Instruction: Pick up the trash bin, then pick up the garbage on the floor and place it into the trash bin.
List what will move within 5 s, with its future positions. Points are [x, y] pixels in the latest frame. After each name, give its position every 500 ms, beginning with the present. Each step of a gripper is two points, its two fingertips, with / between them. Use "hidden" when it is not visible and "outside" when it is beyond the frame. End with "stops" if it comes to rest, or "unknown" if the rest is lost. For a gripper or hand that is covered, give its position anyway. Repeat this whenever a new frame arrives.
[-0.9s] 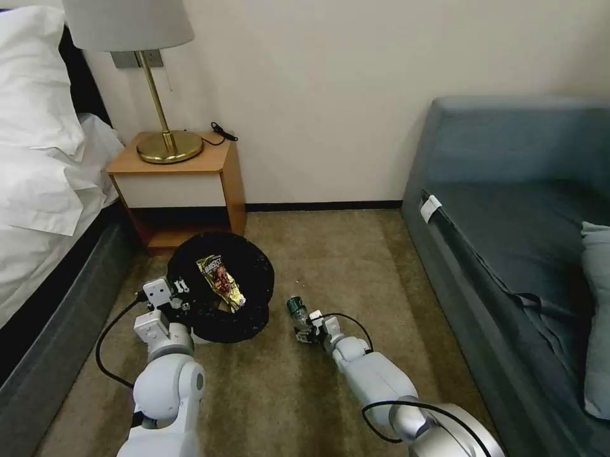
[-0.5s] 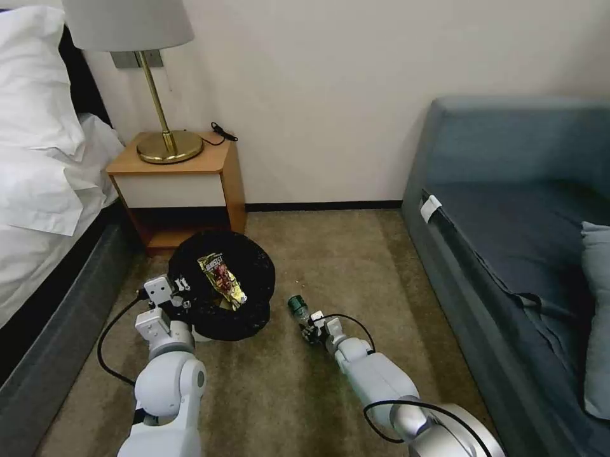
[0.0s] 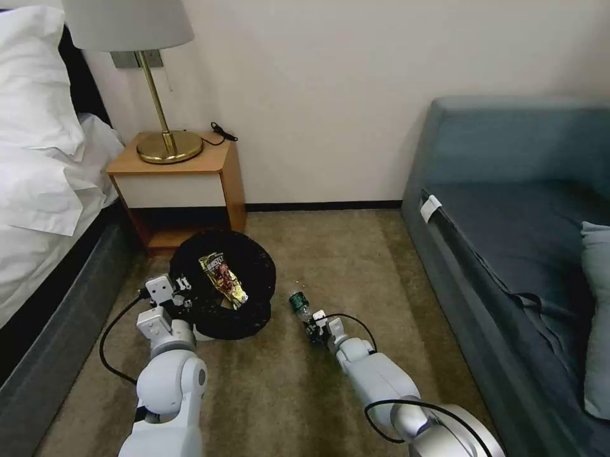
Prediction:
white trash bin with black liner: [222, 285] [224, 283] [227, 280] [232, 282] [234, 276] [231, 278] [225, 277] stops
clear plastic bottle with green label: [301, 306] [292, 228] [244, 208] [235, 252] [238, 267] [235, 269] hidden hidden hidden hidden hidden
gold and red snack wrapper: [223, 280] [226, 278] [228, 274] [229, 277] [233, 272] [235, 271] hidden hidden hidden hidden hidden
robot's left gripper: [174, 271]/[177, 270] [178, 270]/[180, 269] [181, 266]/[183, 265] [186, 265]/[188, 264] [189, 262]/[192, 261] [187, 268]/[189, 267] [187, 269]/[188, 268] [169, 270]/[177, 262] [171, 240]/[208, 235] [177, 255]/[217, 255] [177, 256]/[217, 256]
robot's right gripper: [312, 319]/[305, 323] [297, 247]/[289, 248] [253, 229]/[243, 232] [249, 268]/[238, 274] [263, 251]/[234, 266] [351, 214]/[316, 215] [412, 233]/[377, 226] [412, 232]/[377, 225] [421, 233]/[386, 225] [421, 243]/[384, 242] [421, 244]/[384, 243]

